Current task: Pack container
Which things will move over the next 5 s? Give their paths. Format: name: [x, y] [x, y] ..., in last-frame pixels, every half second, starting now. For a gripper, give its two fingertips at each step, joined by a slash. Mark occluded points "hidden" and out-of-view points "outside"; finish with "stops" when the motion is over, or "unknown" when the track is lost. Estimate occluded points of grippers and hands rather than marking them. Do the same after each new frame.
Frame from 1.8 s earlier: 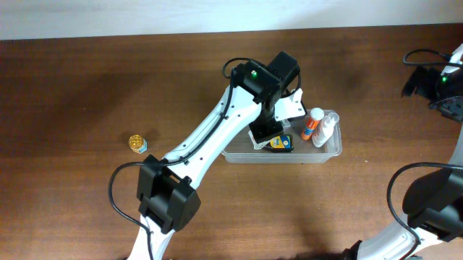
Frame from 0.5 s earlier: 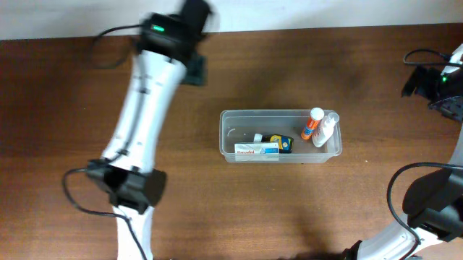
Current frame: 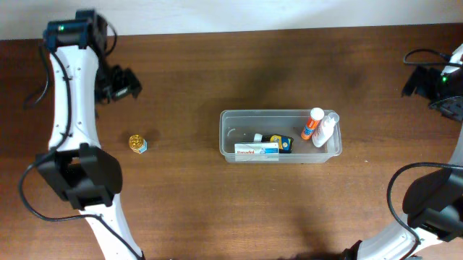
small jar with gold lid: [137, 144] [137, 144] [137, 144] [139, 144] [142, 143] [146, 143] [150, 142] [153, 142] [156, 143] stops
robot's left gripper: [102, 119]/[136, 102] [118, 150]/[148, 132] [121, 151]/[152, 136] [132, 145]/[163, 136] [129, 149]/[160, 140] [135, 148]/[165, 138] [141, 143]/[169, 134] [151, 147]/[180, 141] [142, 150]/[171, 144] [146, 151]/[166, 147] [156, 149]/[169, 147]

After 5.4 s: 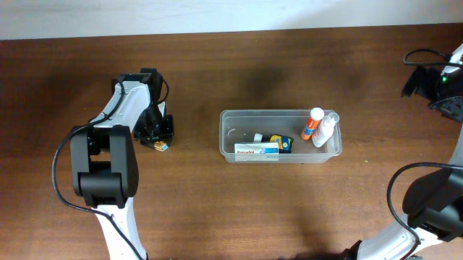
small jar with gold lid: [161, 144] hidden hidden hidden [252, 126] [251, 127] [250, 128] [247, 130] [243, 132] [239, 134] [239, 134]
robot's left gripper: [157, 148]/[168, 146] [161, 107]/[174, 106] [241, 108]/[254, 111] [255, 118]/[267, 123] [248, 123]/[260, 128] [245, 127]/[257, 132] [245, 128]/[257, 133] [243, 127]/[258, 134] [243, 127]/[258, 134] [235, 96]/[261, 104] [168, 78]/[211, 83]

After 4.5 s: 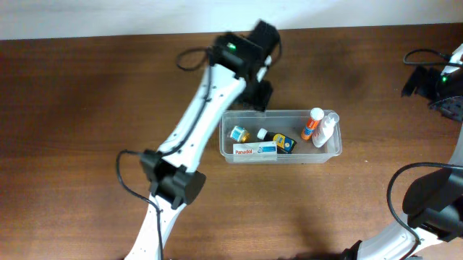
robot's left gripper: [235, 96]/[261, 104] [168, 78]/[211, 83] [149, 119]/[194, 126] [168, 102]/[205, 119] [137, 137]/[173, 147] [126, 154]/[166, 161] [120, 164]/[160, 168] stops
robot's right gripper: [403, 93]/[438, 112] [403, 93]/[438, 112] [403, 93]/[438, 112] [403, 93]/[438, 112] [403, 93]/[438, 112] [403, 93]/[438, 112] [403, 93]/[438, 112] [403, 93]/[438, 112] [403, 93]/[438, 112] [403, 93]/[439, 112] [406, 64]/[445, 80]

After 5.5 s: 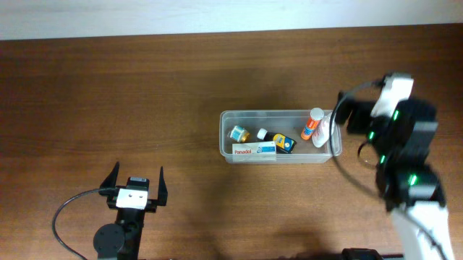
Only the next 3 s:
robot's right gripper: [340, 97]/[378, 100] [325, 145]/[363, 141] [322, 156]/[359, 150] [321, 159]/[358, 153] stops

